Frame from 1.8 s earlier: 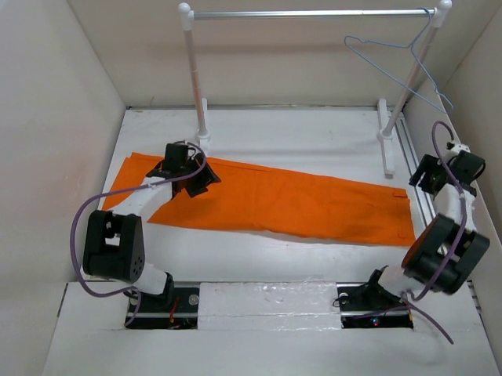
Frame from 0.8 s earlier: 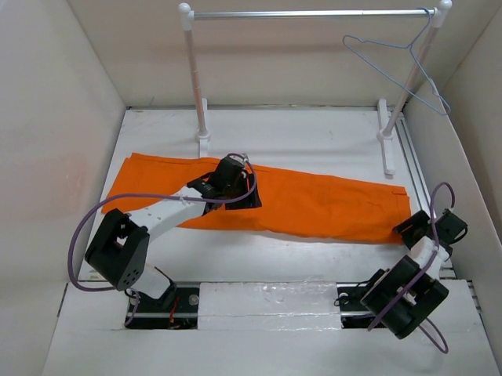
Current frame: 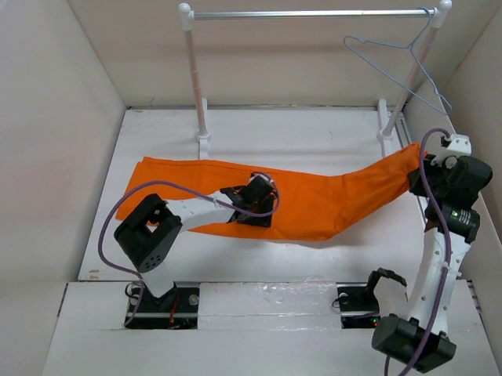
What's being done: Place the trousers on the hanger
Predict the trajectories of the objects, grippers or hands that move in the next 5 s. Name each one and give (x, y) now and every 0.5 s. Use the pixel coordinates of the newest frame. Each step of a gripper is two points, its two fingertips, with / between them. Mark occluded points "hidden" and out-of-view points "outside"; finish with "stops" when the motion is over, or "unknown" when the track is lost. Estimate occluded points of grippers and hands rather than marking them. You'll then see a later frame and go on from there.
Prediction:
orange trousers: (266, 198) (267, 199) (268, 201) (258, 202) (245, 205) (232, 207) (226, 208) stops
robot's left gripper: (253, 222)/(269, 224) (292, 237)/(307, 242) (287, 226)/(303, 230) (153, 144)/(169, 132) (133, 110)/(149, 97) (173, 165)/(188, 156) (171, 213)/(185, 203) (159, 215)/(169, 201) (215, 134)/(217, 133) (273, 189)/(275, 189) (273, 190)/(275, 190)
robot's right gripper: (412, 173)/(412, 173) (420, 138)/(420, 138) (380, 135)/(380, 135) (278, 141)/(278, 141) (174, 173)/(180, 165) (242, 173)/(242, 173) (286, 222)/(288, 220) (296, 230)/(300, 226) (354, 77)/(354, 77) (425, 64)/(448, 56) (415, 78)/(433, 72)

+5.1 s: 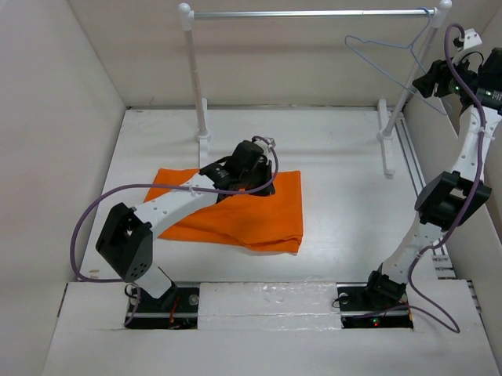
orange trousers: (226, 208) (226, 208) (226, 208) (226, 208) (226, 208) (226, 208) (226, 208) (226, 208) (226, 208) (226, 208) (238, 209)
blue wire hanger: (402, 64) (394, 59) (381, 49) (362, 87) (336, 147) (327, 160) (318, 183) (314, 207) (305, 216) (304, 216) (298, 214)
robot's left gripper: (273, 191)/(275, 191) (274, 188)/(277, 188) (280, 156)/(292, 158) (302, 118)/(320, 120) (314, 124)/(335, 125) (312, 128)/(323, 128) (311, 150)/(313, 150) (307, 181)/(309, 181) (296, 196)/(299, 196) stops
robot's right gripper: (414, 81)/(428, 76) (400, 92)/(400, 92) (389, 75)/(389, 75) (374, 113)/(374, 113) (345, 165)/(345, 165) (333, 174)/(333, 174) (327, 189)/(344, 180) (322, 205)/(332, 197) (312, 205)/(313, 204) (296, 213)/(304, 208) (293, 215)/(300, 213)

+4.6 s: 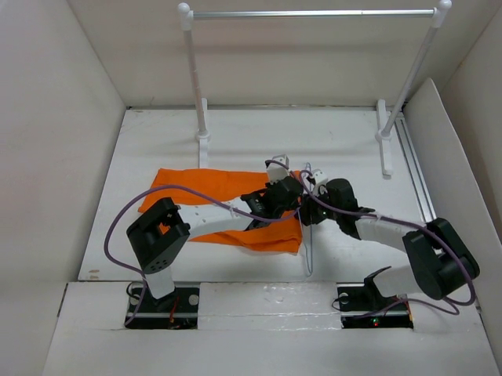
orange trousers: (226, 208) (242, 209) (257, 210) (273, 210) (277, 209) (278, 208) (278, 208) (279, 205) (283, 197) (287, 189) (286, 181)
blue wire hanger: (304, 216) (296, 213) (288, 209) (279, 207) (272, 210) (272, 212) (274, 214) (278, 207) (282, 187) (287, 167) (285, 158)
robot's left gripper: (294, 195)/(296, 195) (292, 195)/(295, 195) (283, 196)/(285, 195) (263, 190)/(266, 190) (258, 192)/(260, 192) (265, 190)/(267, 191) (272, 189)/(275, 190) (275, 188)/(278, 188) (280, 146)/(283, 146) (281, 116)/(285, 117) (287, 125)/(290, 126)
robot's right gripper: (294, 216)/(302, 211) (294, 215)/(294, 215) (323, 202)/(323, 202) (345, 205)/(345, 205) (347, 203)/(347, 203) (347, 201)/(347, 201) (343, 201)/(343, 201) (339, 200)/(345, 200) (336, 169)/(353, 159) (291, 177)/(302, 160) (277, 169)/(280, 166)

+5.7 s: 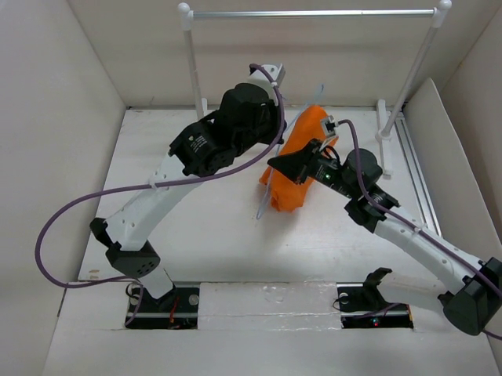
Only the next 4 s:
orange trousers: (296, 159) (286, 158) (303, 135) (344, 110) (343, 105) (349, 105) stops
blue wire hanger: (285, 143) (284, 132) (311, 96) (350, 58) (356, 55) (365, 60) (365, 63) stops
robot's left gripper: (284, 123)/(287, 124) (269, 83)/(299, 88) (242, 76)/(273, 79) (242, 126)/(270, 130) (240, 144)/(266, 146) (240, 144)/(266, 146) (235, 137)/(271, 139) (228, 148)/(265, 150) (237, 172)/(269, 176)
robot's right gripper: (268, 160)/(268, 160) (266, 146)/(266, 146) (305, 100)/(305, 100) (337, 62)/(337, 62) (346, 56)/(346, 56) (353, 65)/(353, 65) (371, 61)/(383, 64) (369, 121)/(388, 117) (349, 199)/(369, 194)

